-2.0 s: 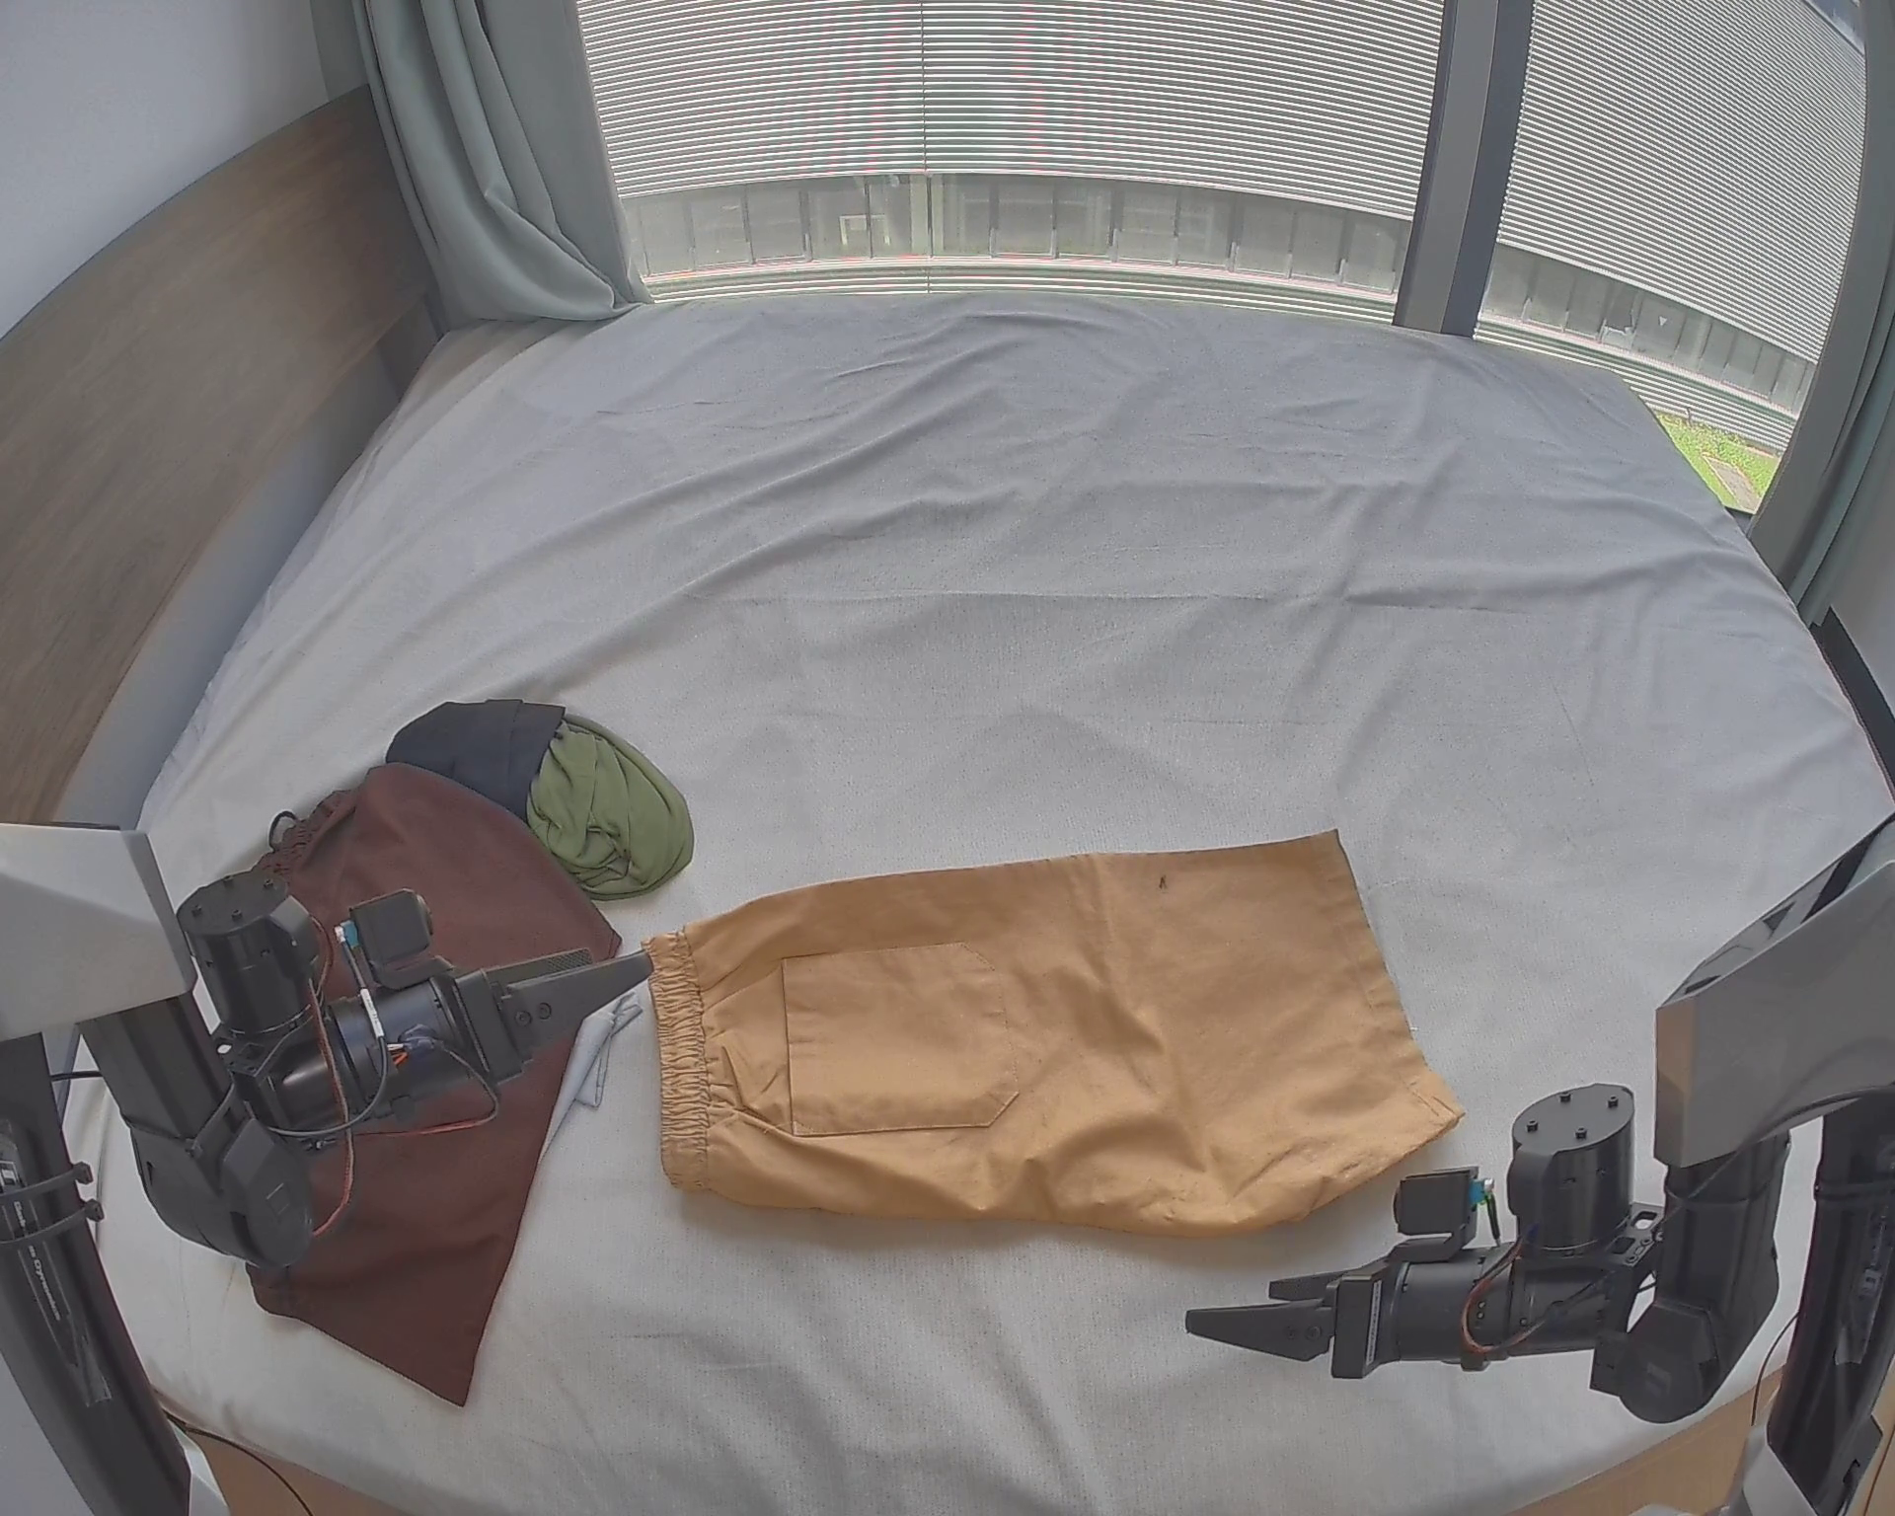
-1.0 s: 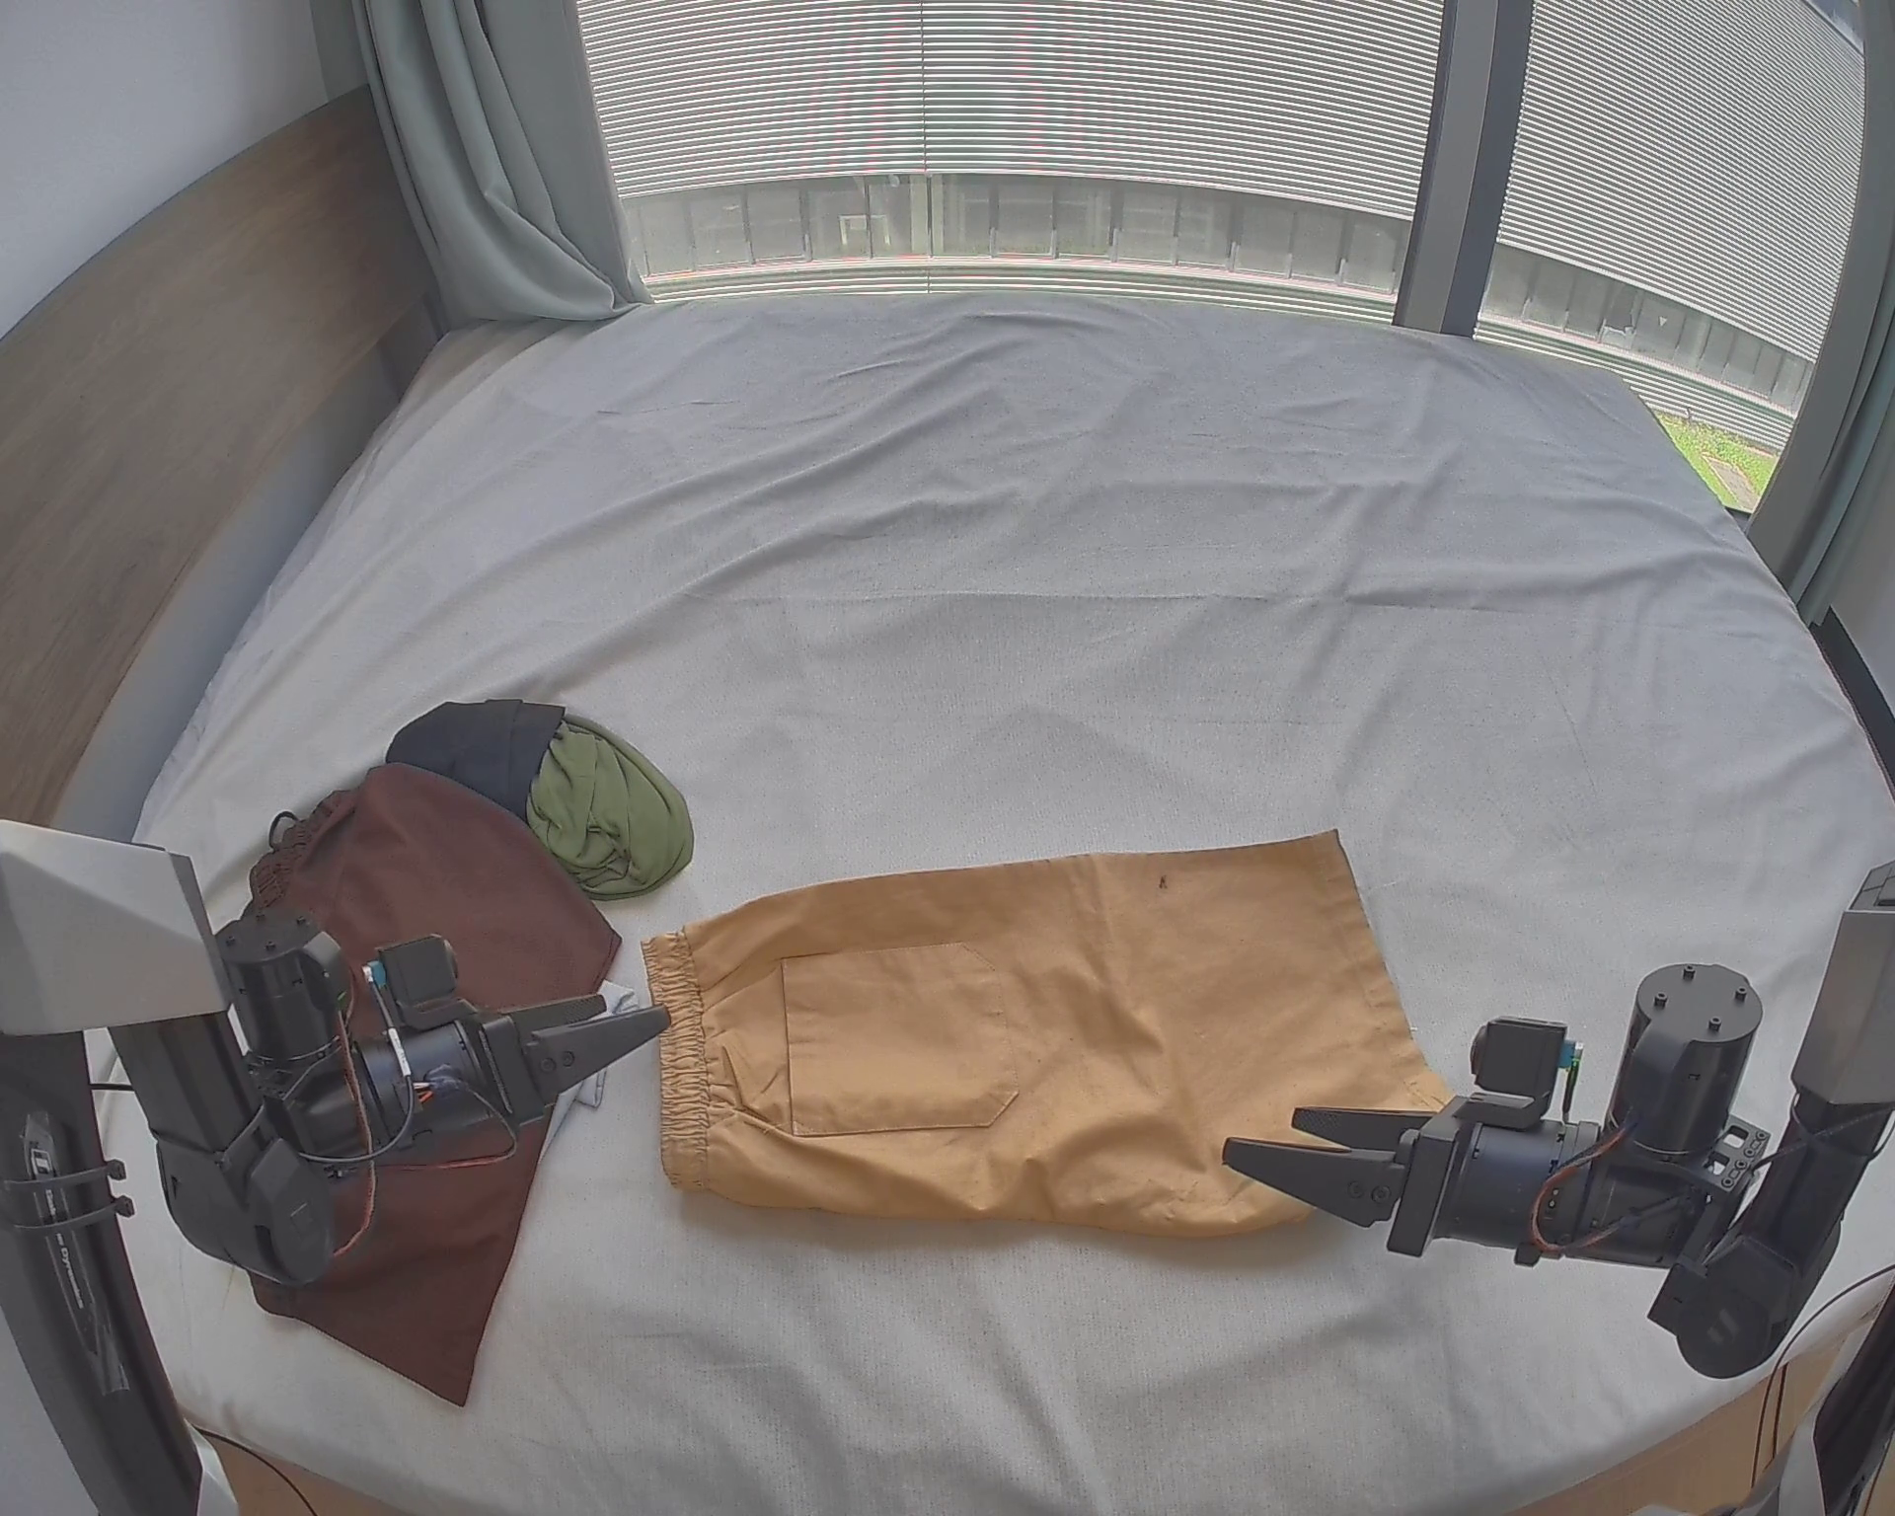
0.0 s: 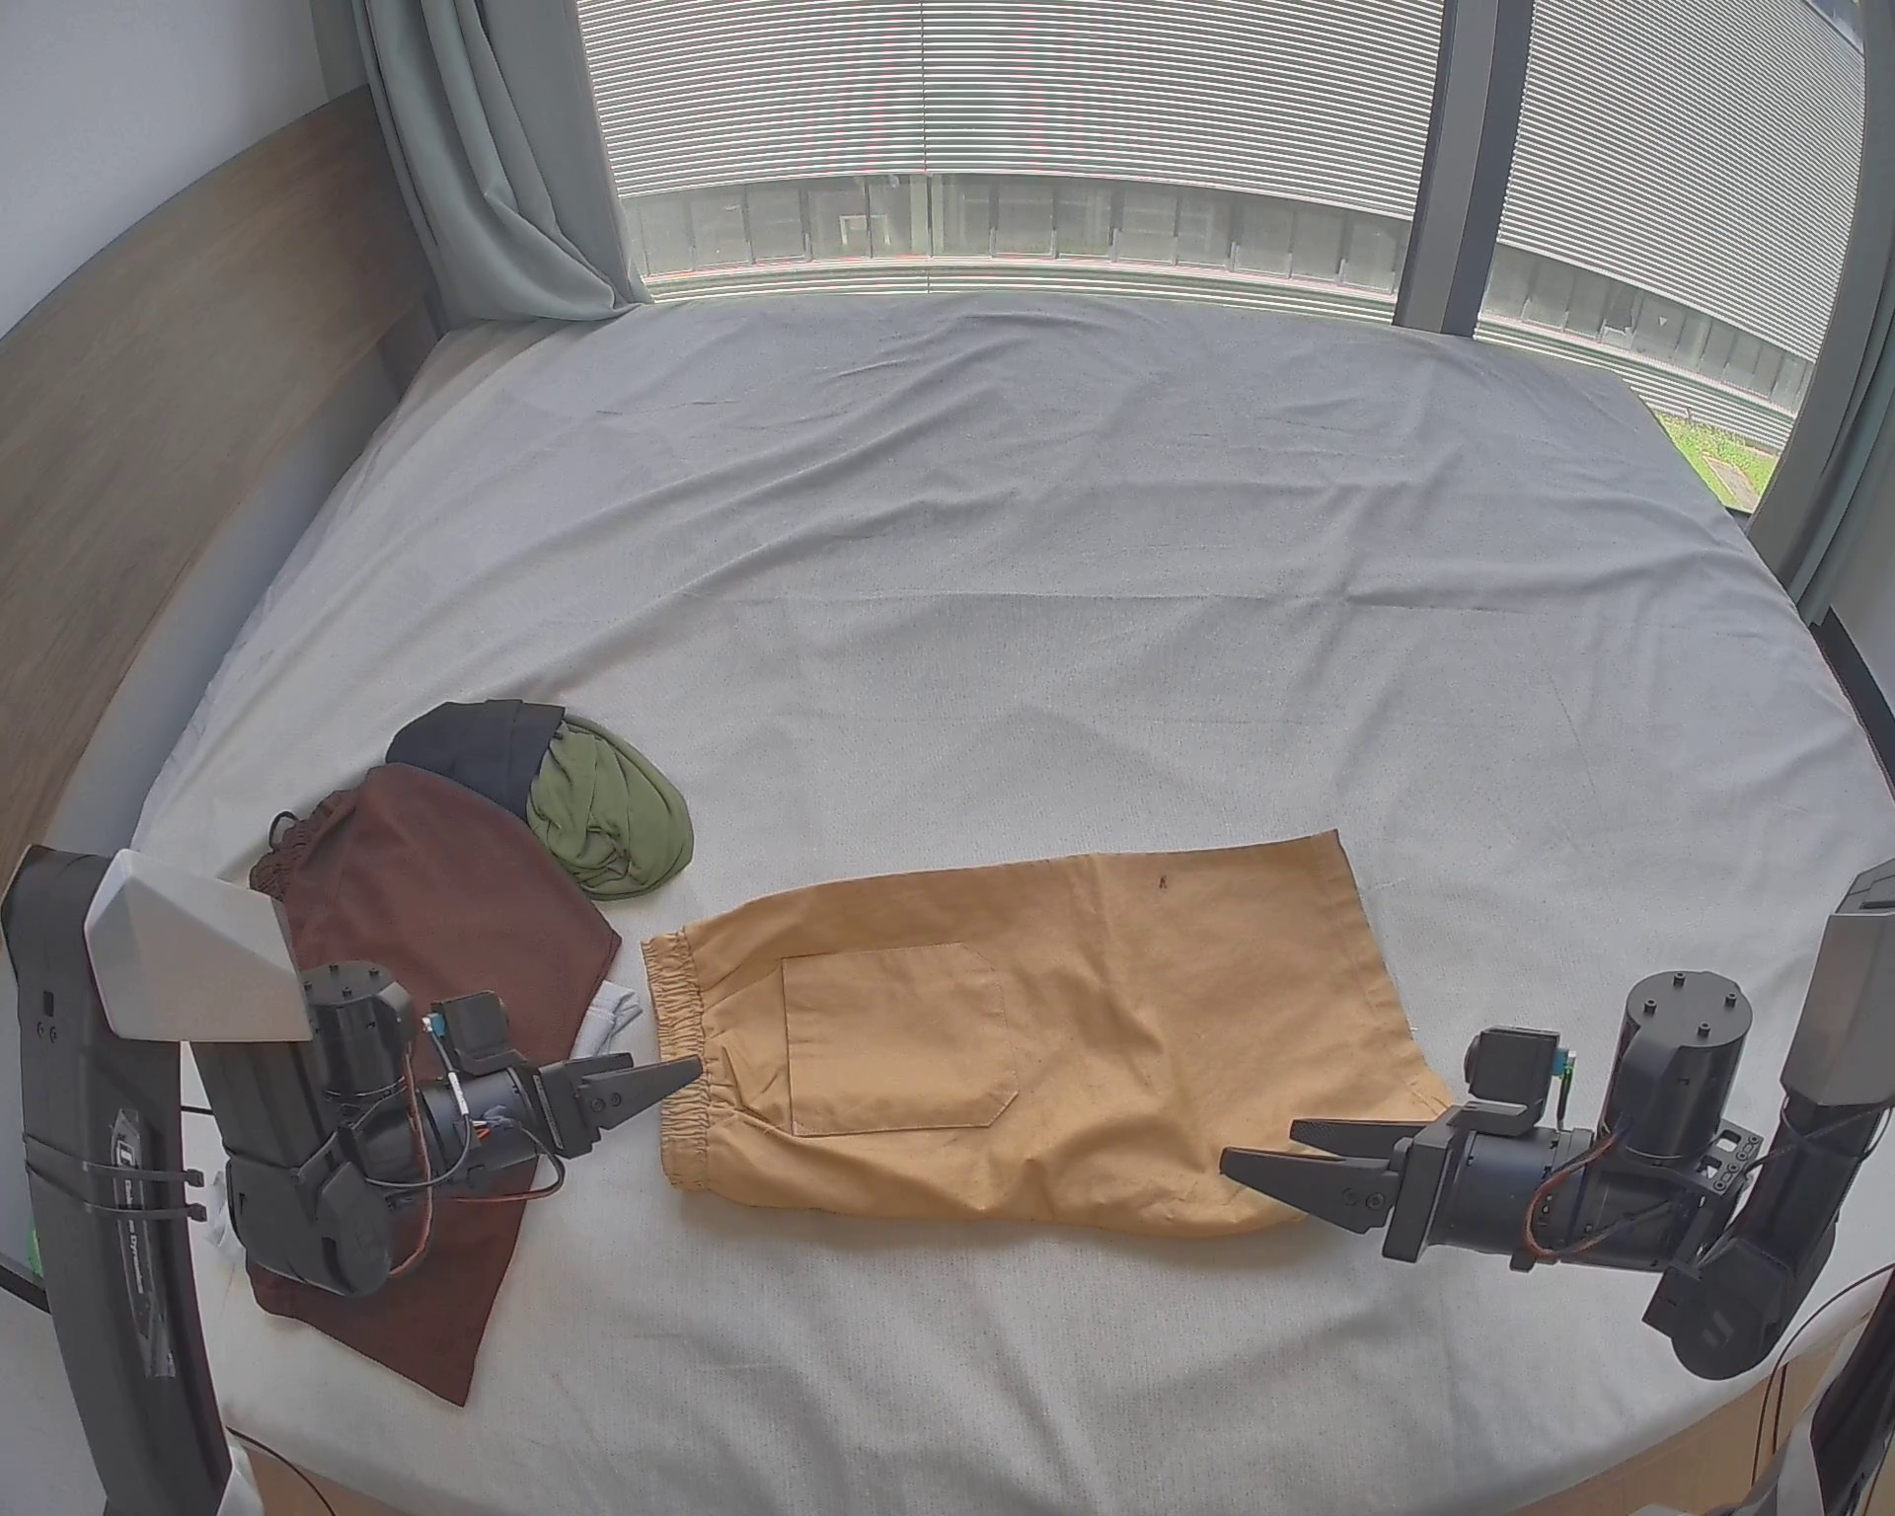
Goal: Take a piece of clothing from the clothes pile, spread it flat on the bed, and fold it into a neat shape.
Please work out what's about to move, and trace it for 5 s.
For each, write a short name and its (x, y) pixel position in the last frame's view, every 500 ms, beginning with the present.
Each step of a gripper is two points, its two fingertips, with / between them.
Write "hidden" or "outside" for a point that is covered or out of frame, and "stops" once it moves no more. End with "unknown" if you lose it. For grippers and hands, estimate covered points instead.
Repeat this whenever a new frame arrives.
tan shorts: (1051, 1039) (1051, 1039) (1051, 1038) (1051, 1037) (1046, 1037) (1022, 1039) (974, 1041) (929, 1042) (894, 1040) stops
robot's left gripper: (631, 1060)/(697, 1068) (679, 1091)/(753, 1089) (710, 1075)/(790, 1049) (740, 1067)/(766, 1058) (742, 1049)/(753, 1045) (710, 1031)/(718, 1028) (687, 1021)/(695, 1017) (604, 988)/(609, 985) (557, 971)/(561, 968) (567, 971)/(571, 968) (616, 953)/(620, 948)

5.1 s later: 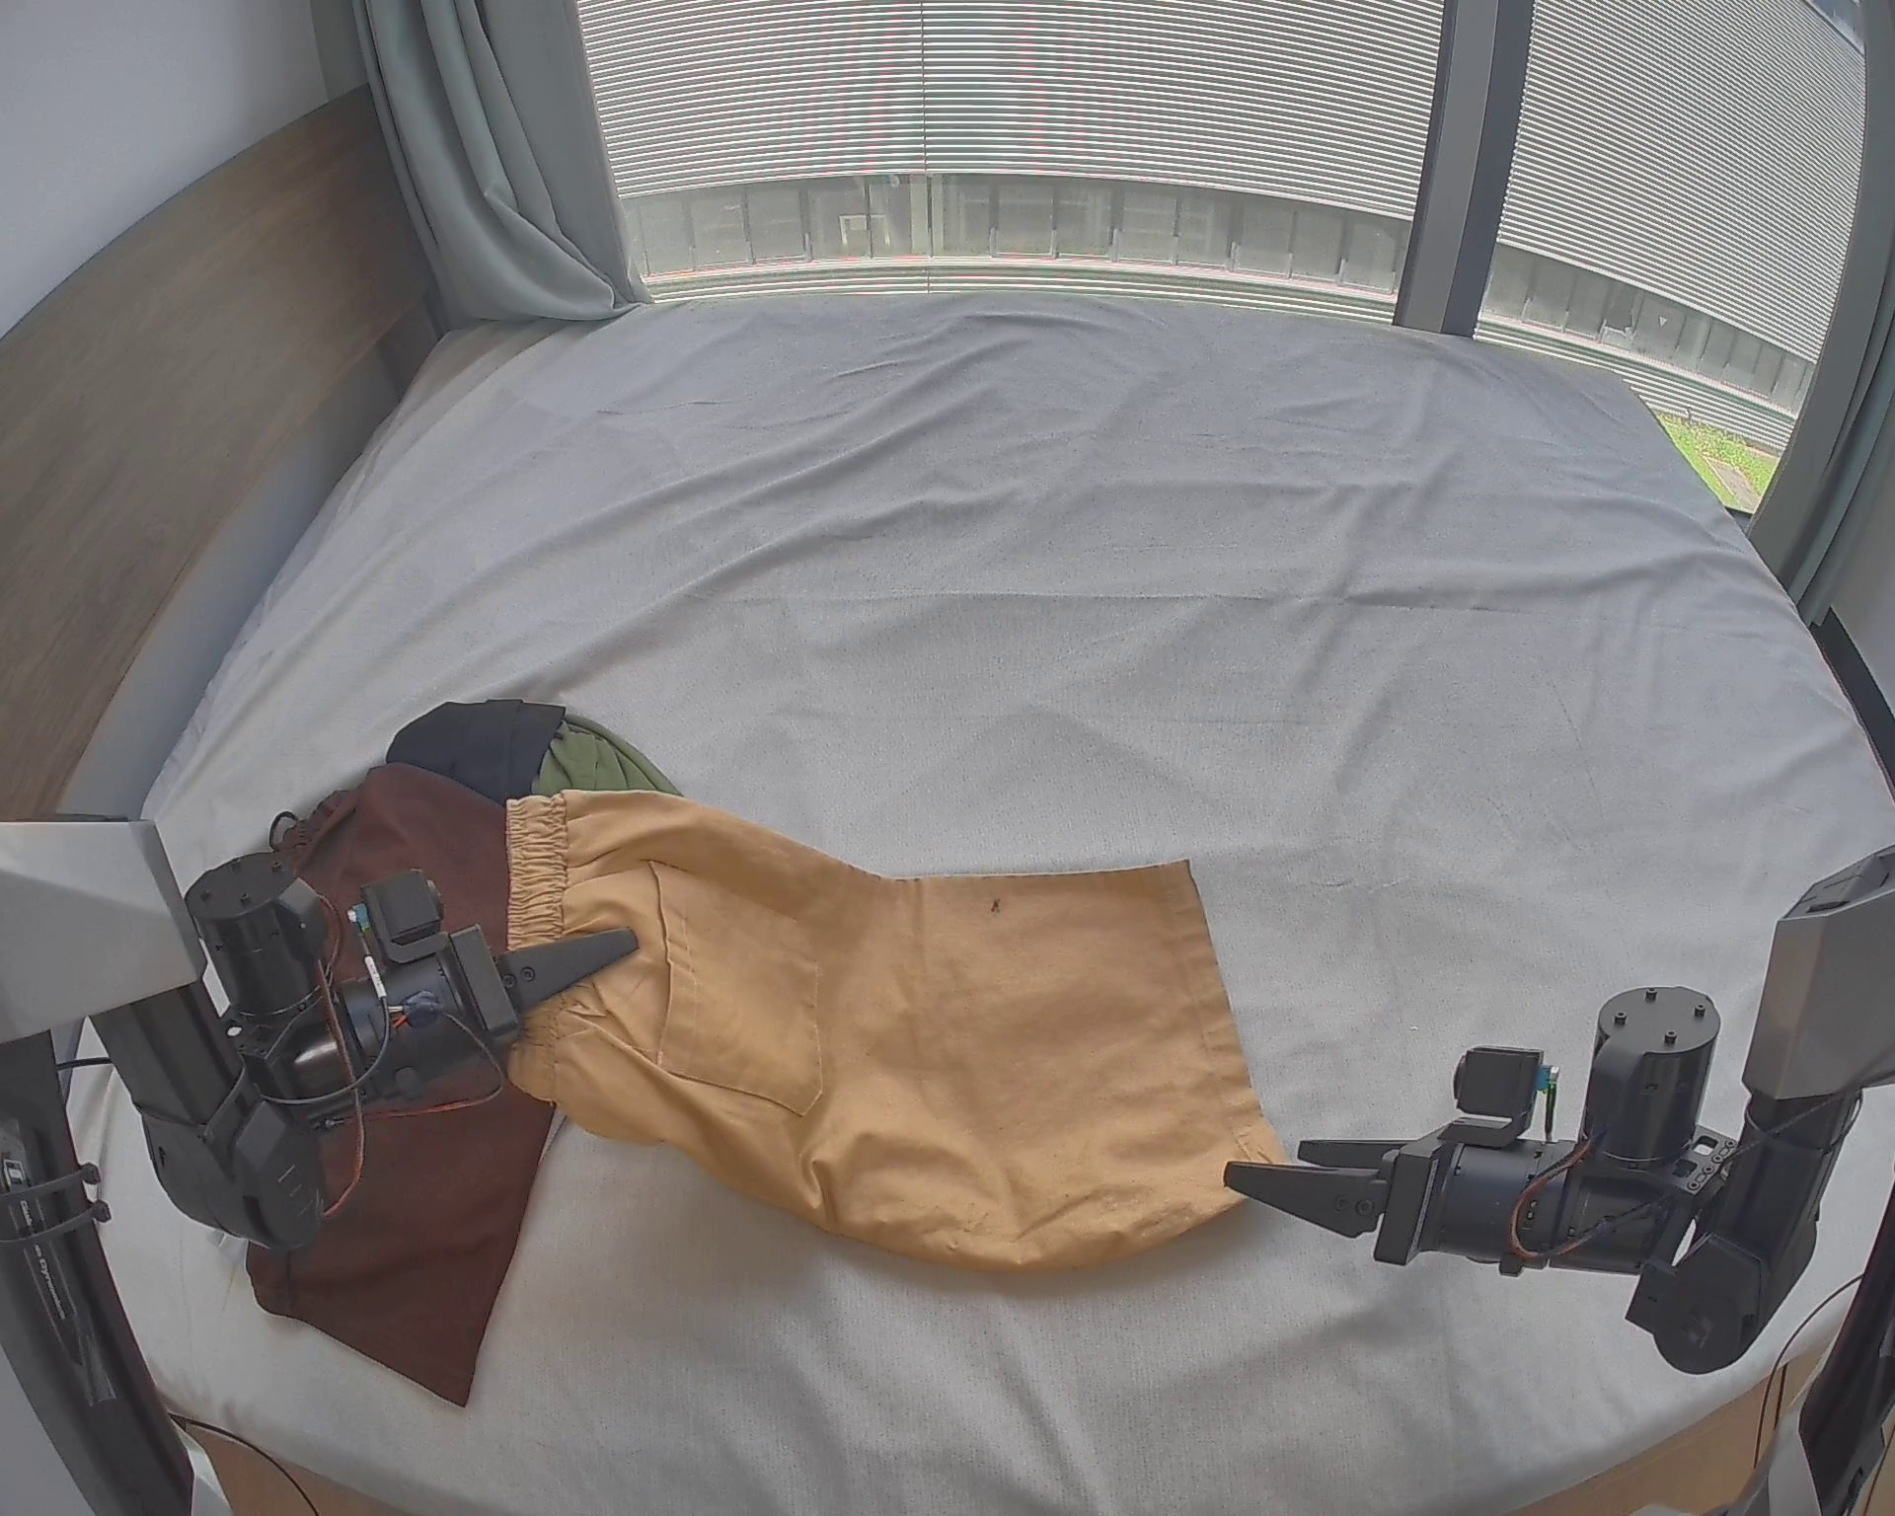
tan shorts: (894, 1039) (930, 1036) (964, 1035) (1024, 1051) (1043, 1063) (1051, 1072) stops
robot's left gripper: (631, 949)/(635, 945) (720, 926)/(725, 921) (818, 930)/(824, 924) (943, 954)/(950, 948) (1024, 1007)/(1032, 1000) (1034, 1036)/(1062, 1016) (1004, 1033)/(1068, 993) (853, 1029)/(929, 1020) (770, 982)/(842, 970) (758, 974)/(829, 960) (758, 973)/(828, 960)
robot's right gripper: (1230, 1167)/(1302, 1143) (1236, 1154)/(1307, 1130) (1234, 1155)/(1305, 1130) (1237, 1148)/(1308, 1125) (1240, 1139)/(1311, 1117) (1243, 1134)/(1314, 1113) (1242, 1138)/(1313, 1117) (1174, 1172)/(1249, 1142) (1121, 1196)/(1200, 1170) (1122, 1234)/(1203, 1212) (1174, 1198)/(1253, 1180)

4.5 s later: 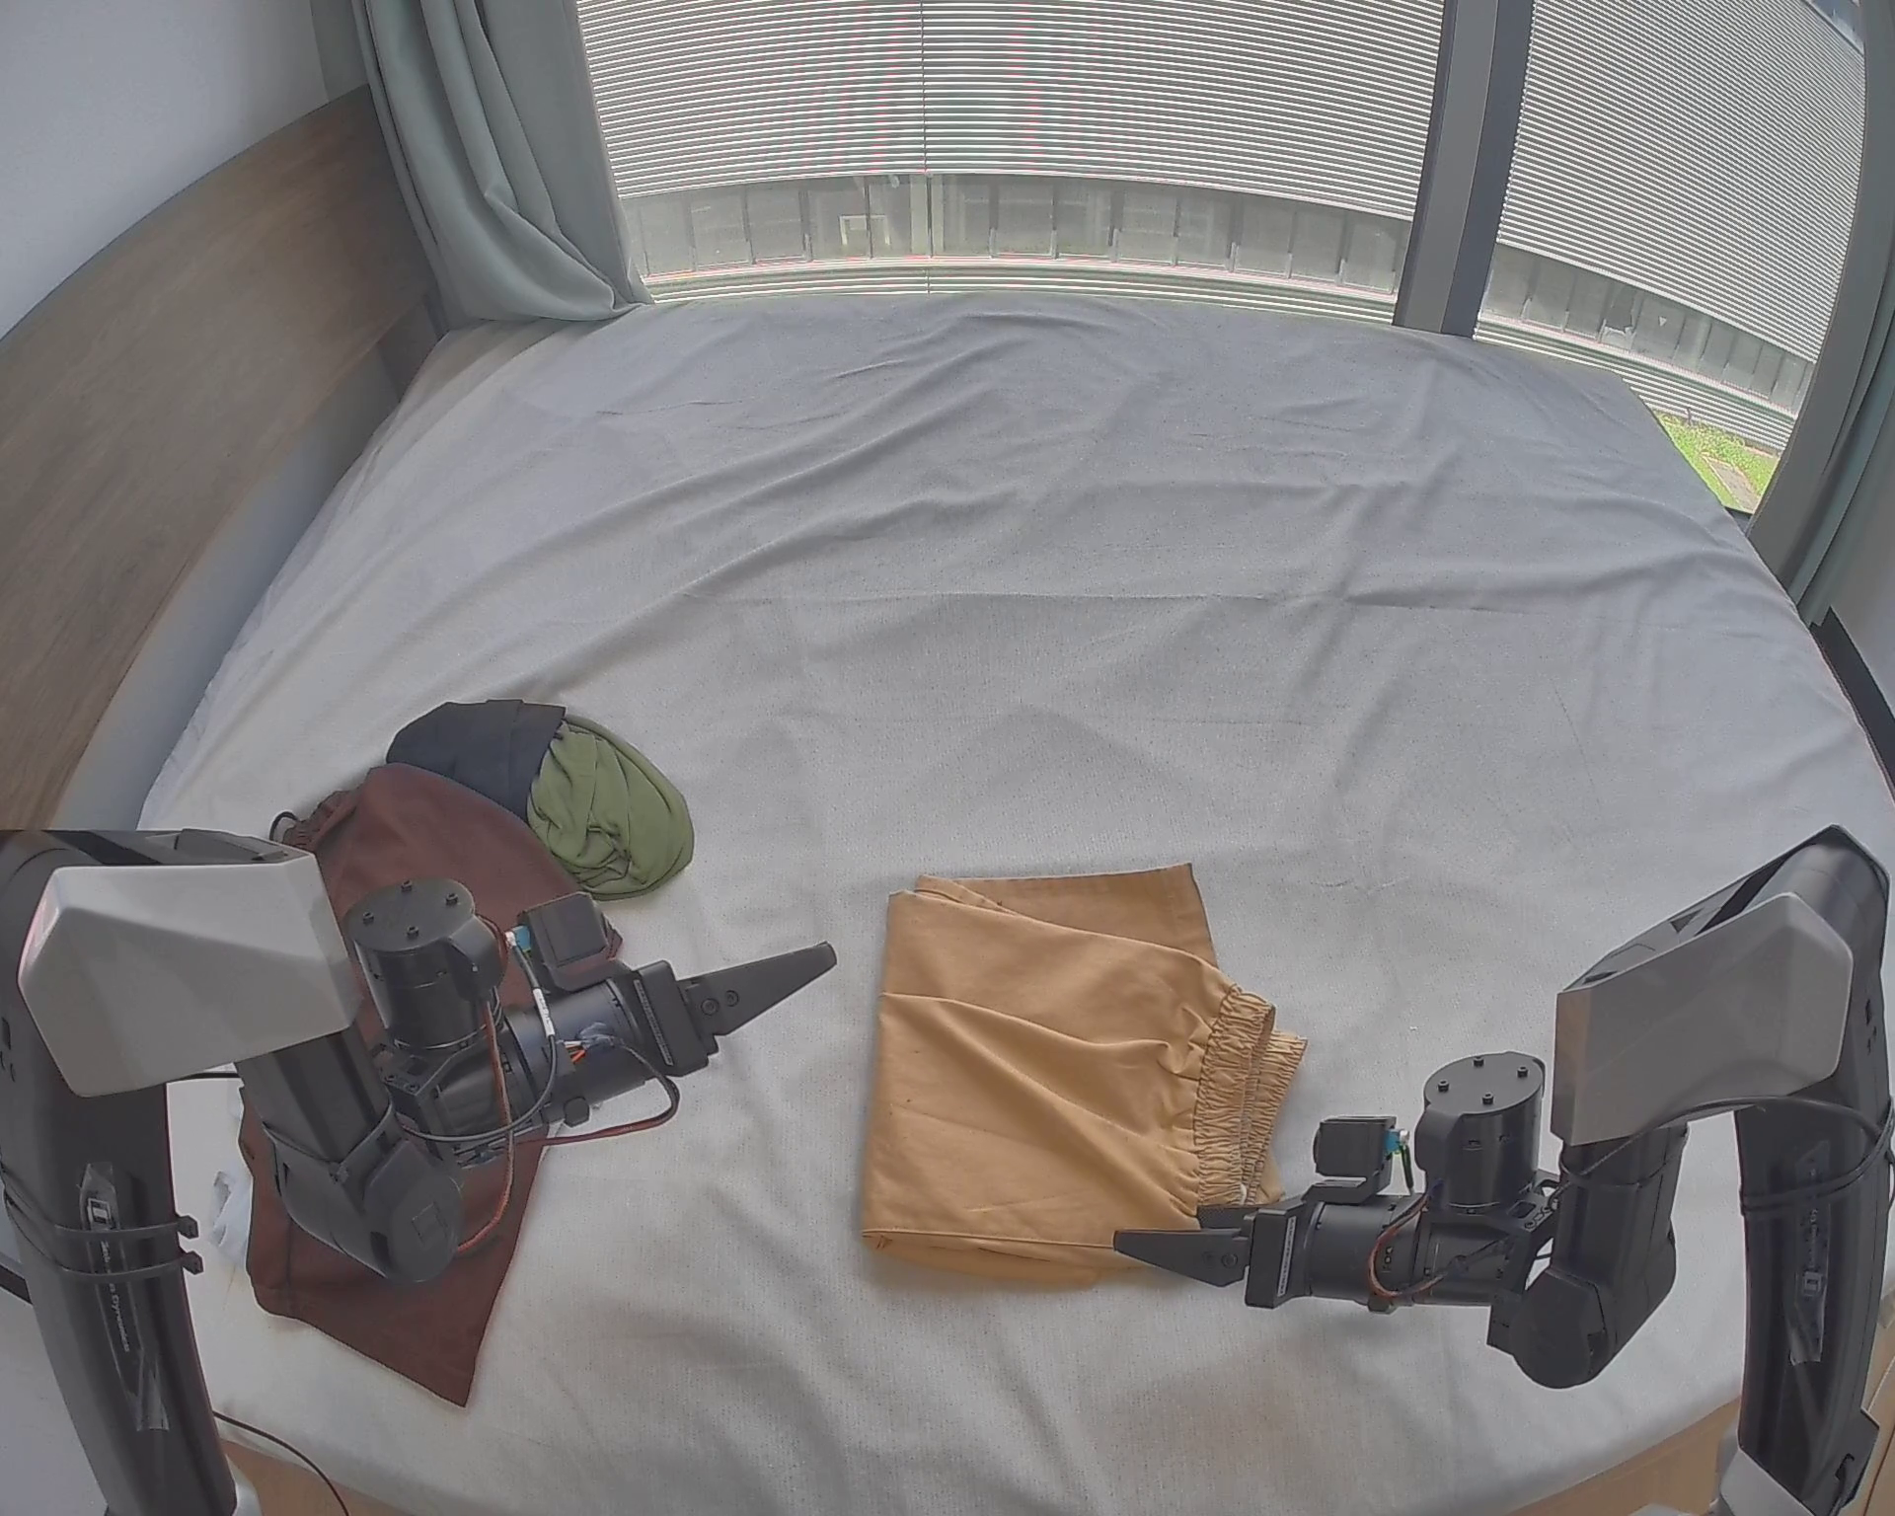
tan shorts: (1066, 1078) (1065, 1077) (1064, 1076) (1063, 1075) (1063, 1074) (1062, 1072) (1060, 1069) (1060, 1052) (1057, 1027) (1052, 965) (1053, 853)
robot's left gripper: (758, 974)/(829, 960) (758, 973)/(828, 960) (758, 973)/(828, 960) (757, 976)/(827, 962) (758, 977)/(828, 963) (757, 976)/(828, 962) (752, 964)/(823, 954) (743, 955)/(814, 944) (736, 937)/(806, 927) stops
robot's right gripper: (1122, 1234)/(1203, 1212) (1174, 1198)/(1253, 1180) (1229, 1193)/(1309, 1170) (1162, 1187)/(1240, 1179) (1132, 1184)/(1211, 1176) (1165, 1185)/(1181, 1184) (1160, 1183)/(1176, 1181) (1157, 1147)/(1173, 1145) (1146, 1044)/(1160, 1045) (1139, 934)/(1150, 934) (1150, 784)/(1157, 786)

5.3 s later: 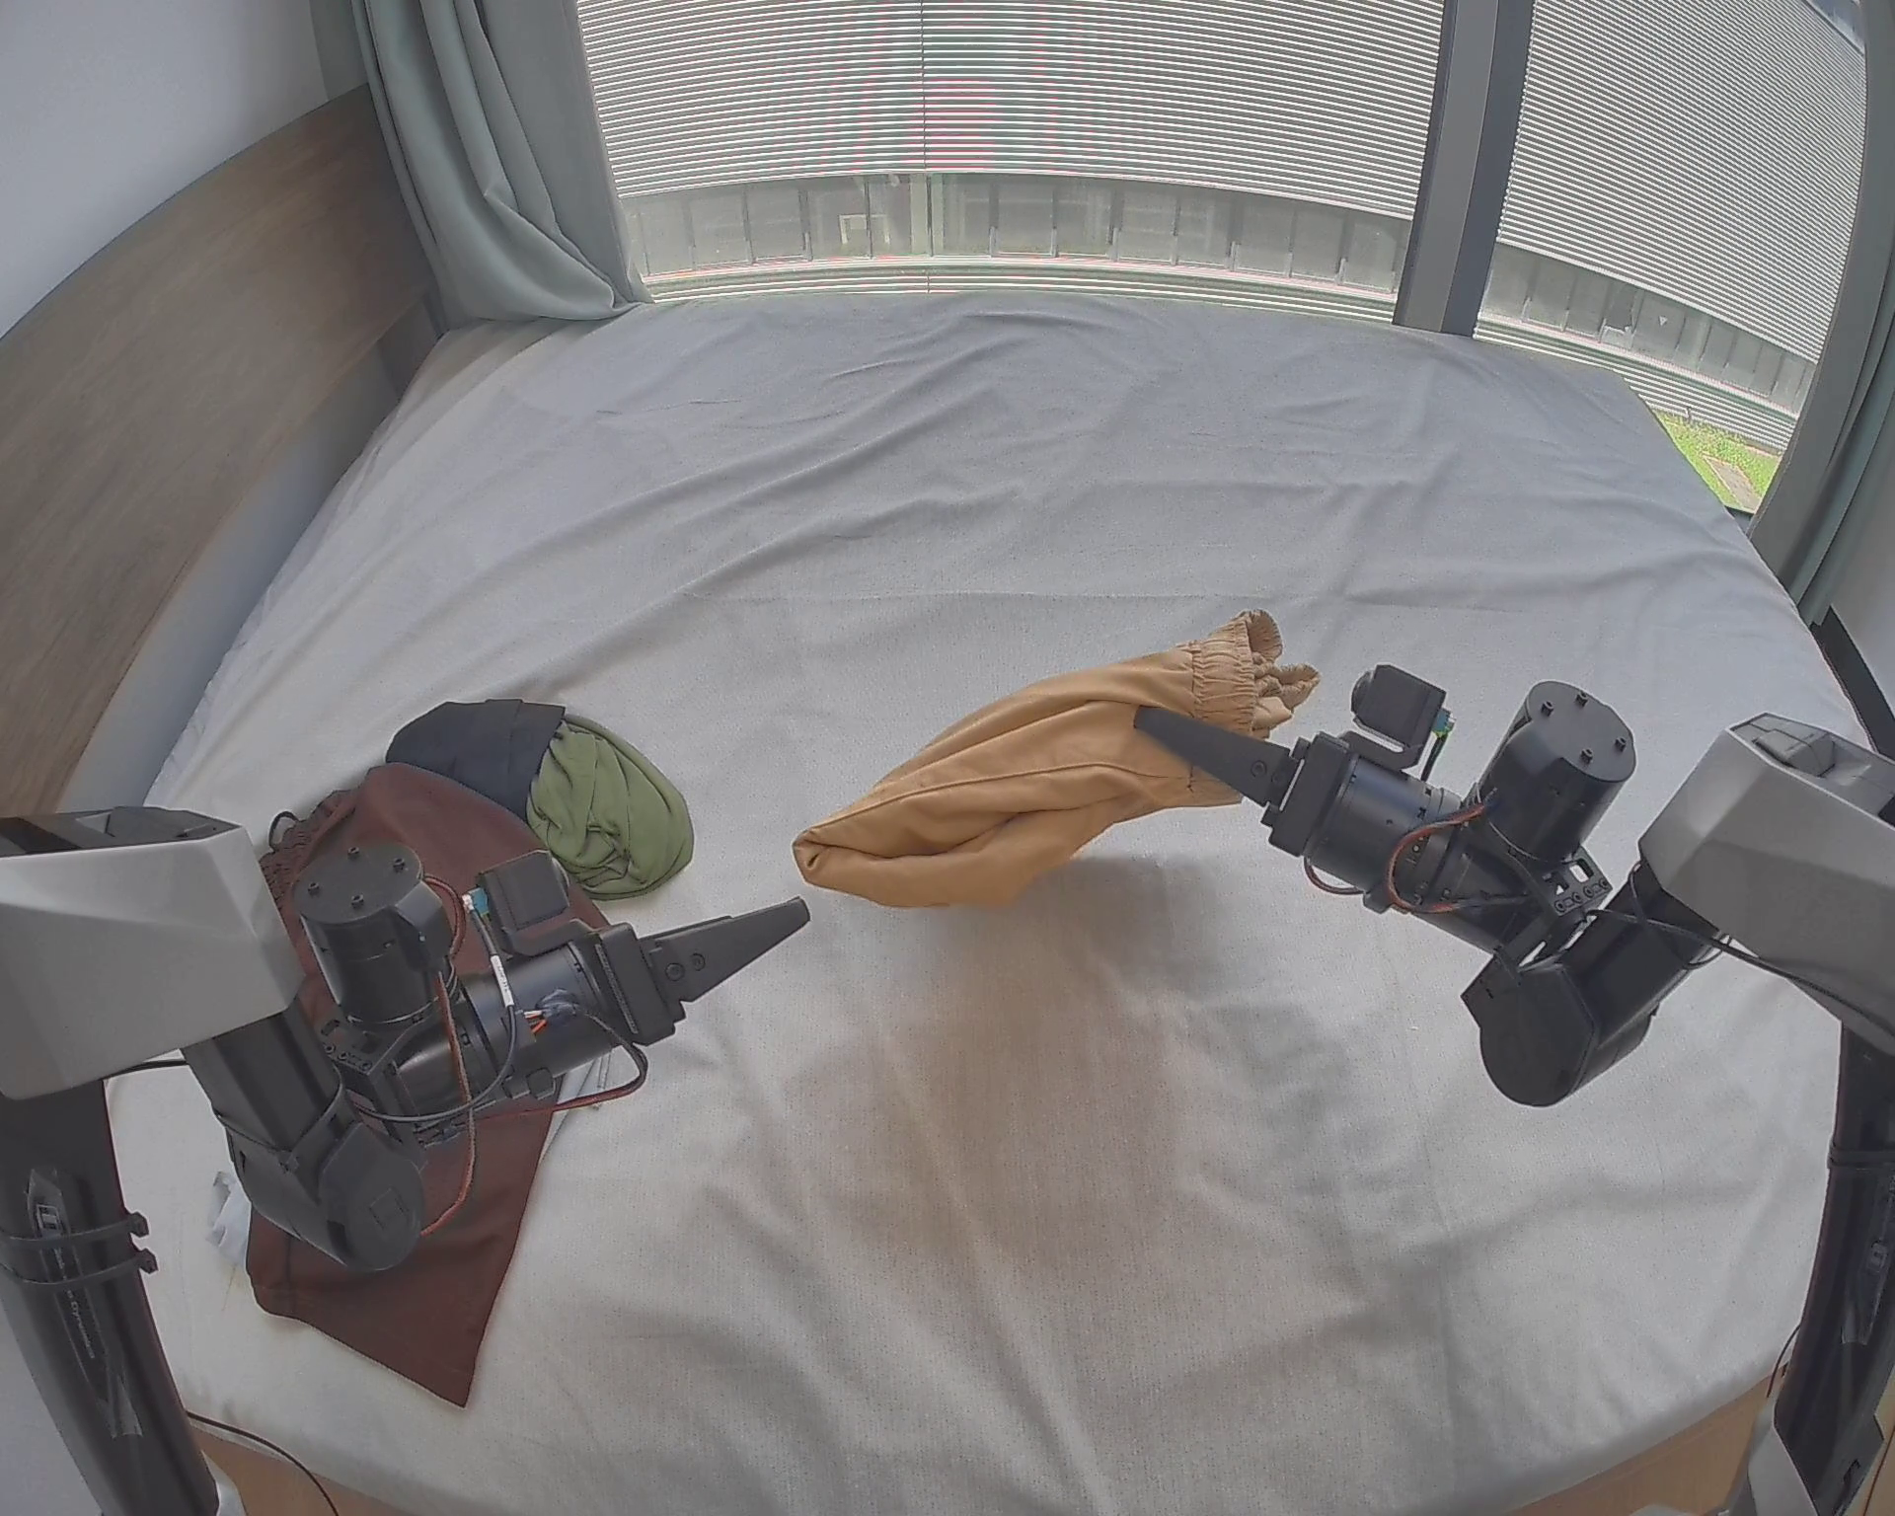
tan shorts: (1051, 773) (1034, 815) (1040, 790) (1051, 749) (1063, 708) (1048, 801) (1048, 830) (1052, 837) stops
robot's right gripper: (1143, 713)/(1149, 716) (1104, 770)/(1111, 773) (1130, 692)/(1136, 694) (1136, 569)/(1142, 573) (1115, 646)/(1122, 649) (1110, 848)/(1117, 849) (1109, 921)/(1117, 923) (1102, 932)/(1143, 941) (1113, 1053)/(1162, 1051) (1118, 836)/(1153, 845) (1146, 822)/(1181, 839)

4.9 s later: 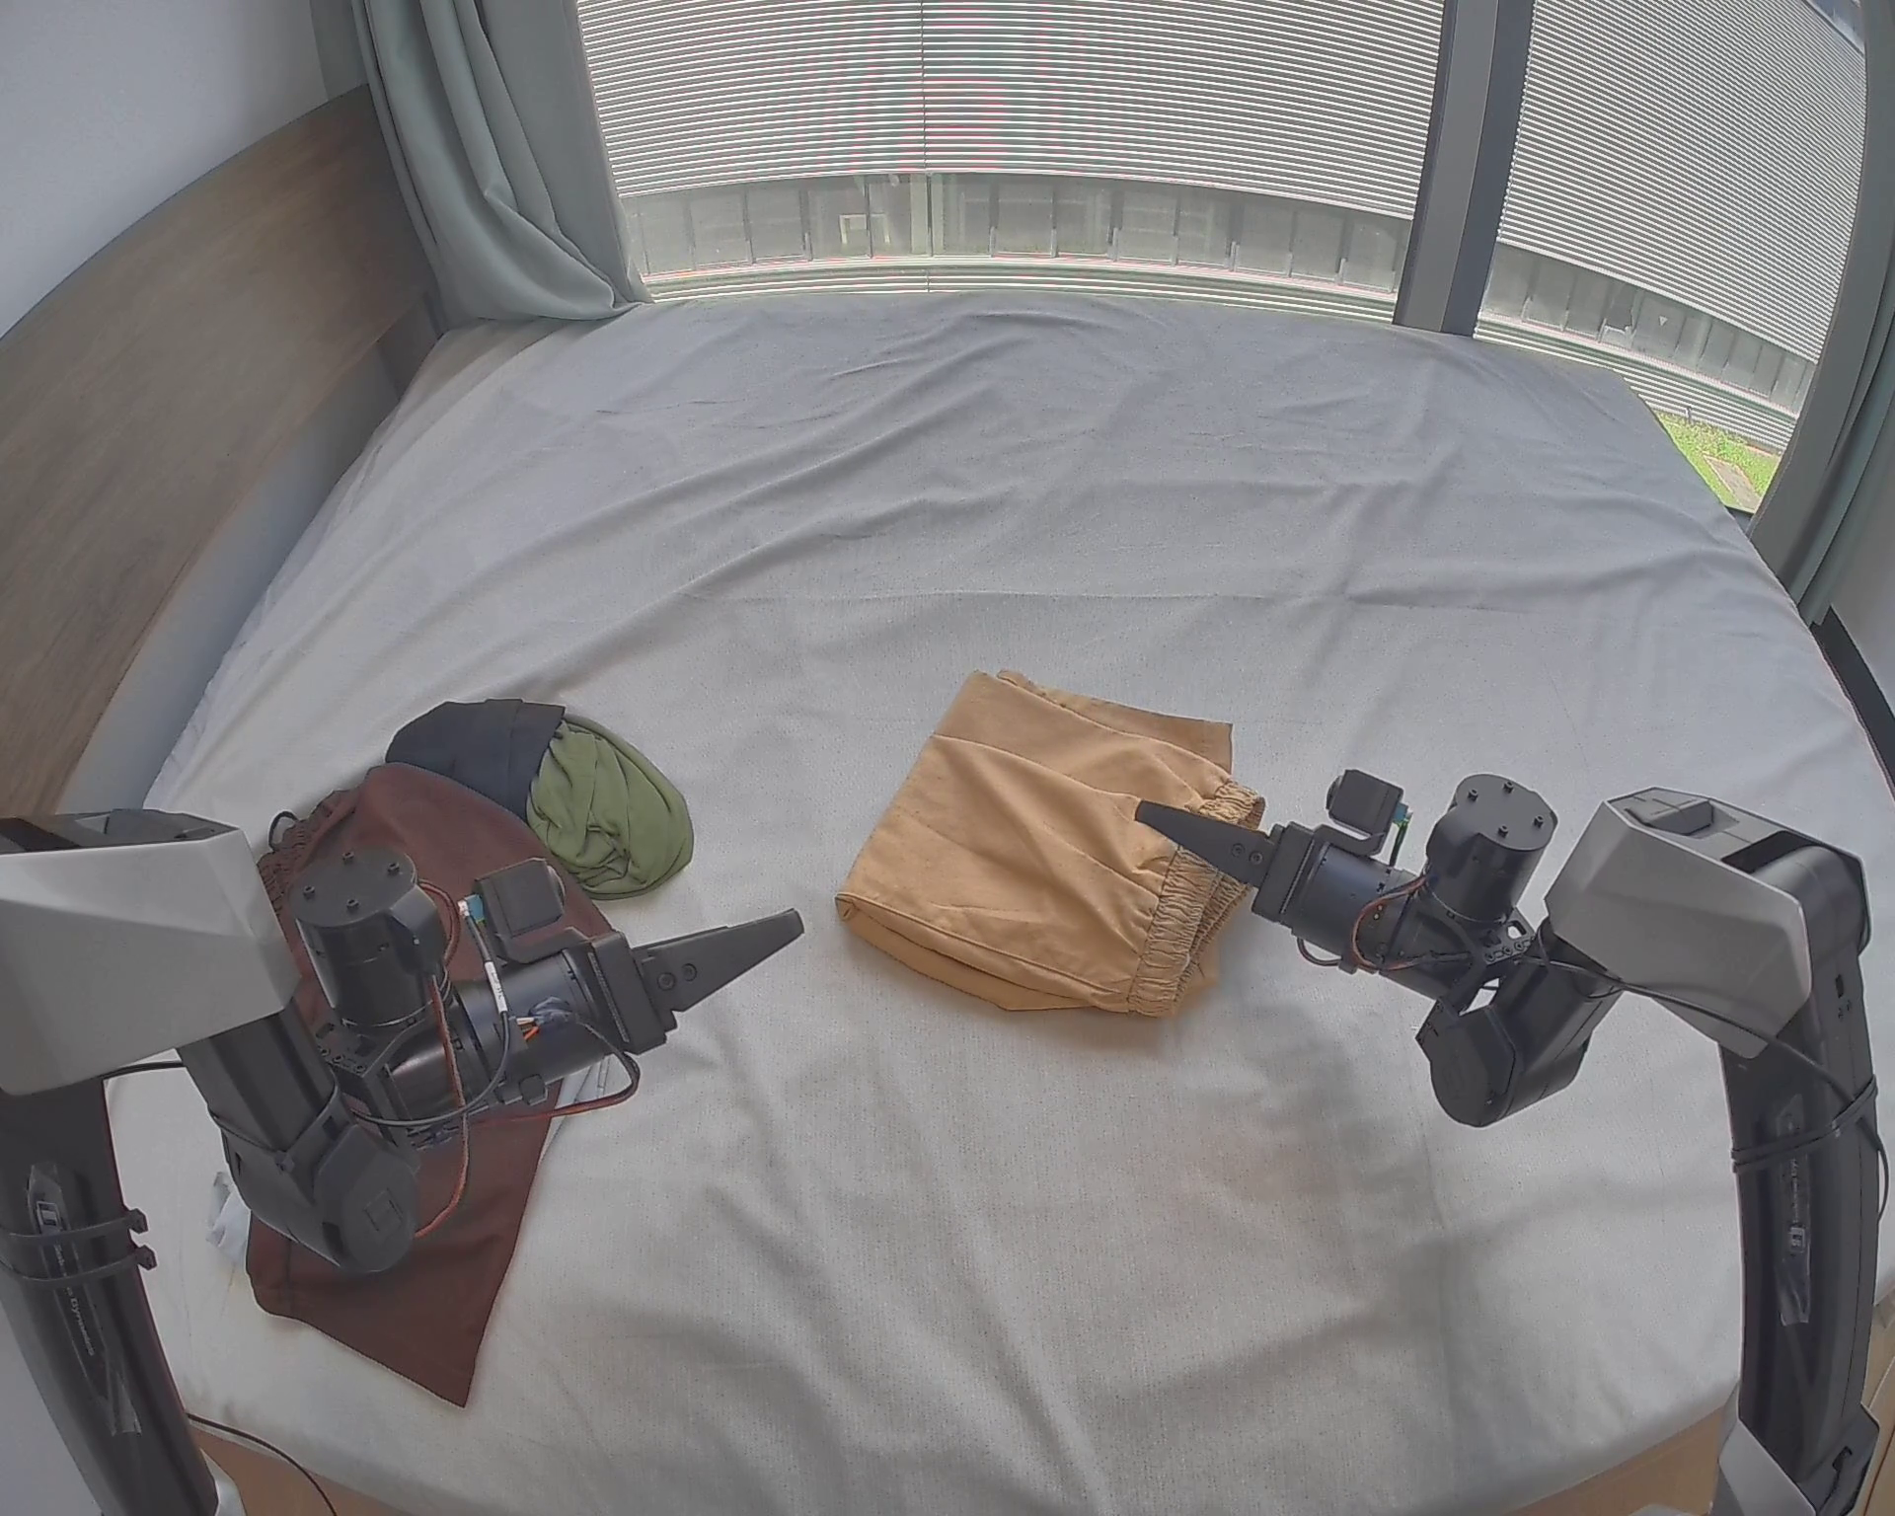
robot's left gripper: (728, 938)/(795, 929) (731, 942)/(798, 934) (744, 906)/(806, 918) (804, 1011)/(853, 1193) (799, 1143)/(851, 1471) (429, 959)/(446, 1244) (167, 1014)/(209, 1185) (146, 1261)/(289, 1369) (151, 1273)/(315, 1430) (64, 1256)/(201, 1325) (85, 1270)/(222, 1347)
robot's right gripper: (1143, 806)/(1177, 824) (1155, 849)/(1190, 866) (1204, 811)/(1238, 821) (1381, 1005)/(1432, 922) (1630, 1024)/(1681, 885) (1767, 1274)/(1822, 1082) (1796, 1274)/(1882, 1169) stops

